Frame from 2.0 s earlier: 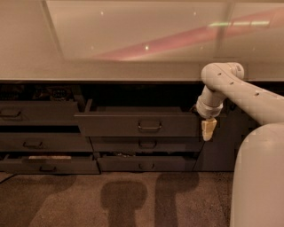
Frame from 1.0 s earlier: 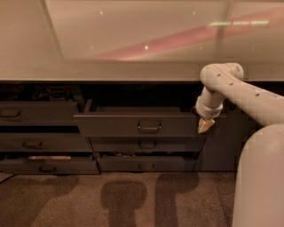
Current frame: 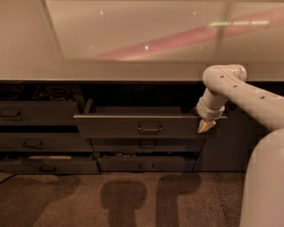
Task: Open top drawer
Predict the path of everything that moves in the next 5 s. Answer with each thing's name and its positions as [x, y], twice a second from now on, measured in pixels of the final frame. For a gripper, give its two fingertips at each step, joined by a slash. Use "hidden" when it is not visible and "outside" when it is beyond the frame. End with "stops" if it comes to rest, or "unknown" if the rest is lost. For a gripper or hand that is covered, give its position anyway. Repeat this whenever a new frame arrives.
robot gripper with yellow fingers: [193, 116]/[199, 132] [193, 116]/[199, 132] [193, 117]/[200, 133] [193, 118]/[200, 136] [193, 119]/[200, 137] [193, 119]/[200, 137] [193, 120]/[201, 138] [194, 121]/[201, 140] [194, 121]/[201, 141] stops

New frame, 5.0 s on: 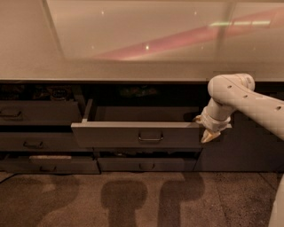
gray drawer with metal handle: [150, 125] [150, 126] [150, 126] [150, 126] [151, 127] [151, 128] [151, 128] [151, 129] [151, 130] [151, 134] [151, 135]
green chip bag: [139, 89] [139, 90] [139, 90] [139, 90] [139, 91] [138, 92] [138, 92] [138, 94] [138, 95] [138, 100] [138, 102]
robot gripper with yellow fingers: [194, 122]/[202, 142] [194, 124]/[202, 144] [194, 124]/[202, 144] [194, 124]/[203, 145] [193, 122]/[211, 152] [192, 120]/[219, 159] [193, 120]/[220, 159] [191, 124]/[221, 166] [189, 128]/[222, 174] [191, 134]/[225, 180] [194, 134]/[227, 179]

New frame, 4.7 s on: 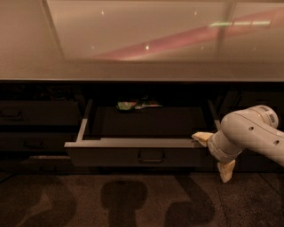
robot gripper with yellow fingers: [192, 136]/[225, 182] [195, 133]/[228, 178] [204, 120]/[235, 169] [211, 107]/[242, 162] [214, 113]/[238, 156] [217, 122]/[230, 146] [221, 131]/[223, 137] [221, 134]/[223, 139] [220, 132]/[223, 137] [220, 126]/[223, 131] [218, 121]/[221, 125]

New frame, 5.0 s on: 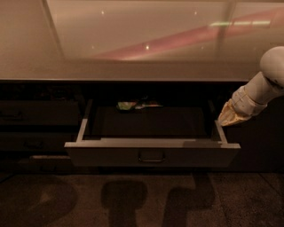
gray drawer with metal handle: [151, 135] [151, 135] [151, 135] [151, 135] [151, 135] [151, 137] [152, 142] [152, 145] [152, 146] stops
green chip bag: [138, 102] [138, 102] [138, 102] [138, 102] [138, 102] [138, 103] [137, 108] [137, 111] stops
robot gripper with yellow fingers: [218, 121]/[221, 125] [217, 123]/[219, 127] [212, 125]/[215, 129] [204, 128]/[207, 132] [201, 133]/[204, 137] [201, 137]/[204, 141] [199, 141]/[203, 145] [199, 141]/[203, 145] [198, 133]/[211, 154] [196, 126]/[220, 164] [197, 126]/[221, 167]

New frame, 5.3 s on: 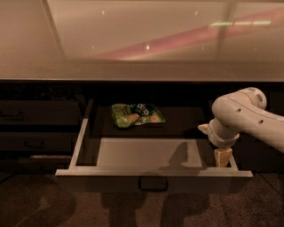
gray drawer with metal handle: [153, 149] [153, 151] [153, 151] [153, 152] [153, 154] [153, 156] [153, 158] [153, 165] [153, 171] [153, 175] [154, 176]
green chip bag: [137, 114] [137, 117] [137, 117] [136, 118] [136, 119] [136, 121] [136, 123] [135, 132] [135, 139] [135, 146] [135, 148]
robot gripper with yellow fingers: [198, 127]/[221, 169] [199, 132]/[221, 173] [198, 132]/[221, 173] [198, 134]/[221, 175] [197, 136]/[221, 177] [189, 139]/[215, 181] [166, 140]/[197, 184] [146, 150]/[177, 202] [151, 161]/[183, 214] [168, 172]/[202, 224] [172, 169]/[206, 223]

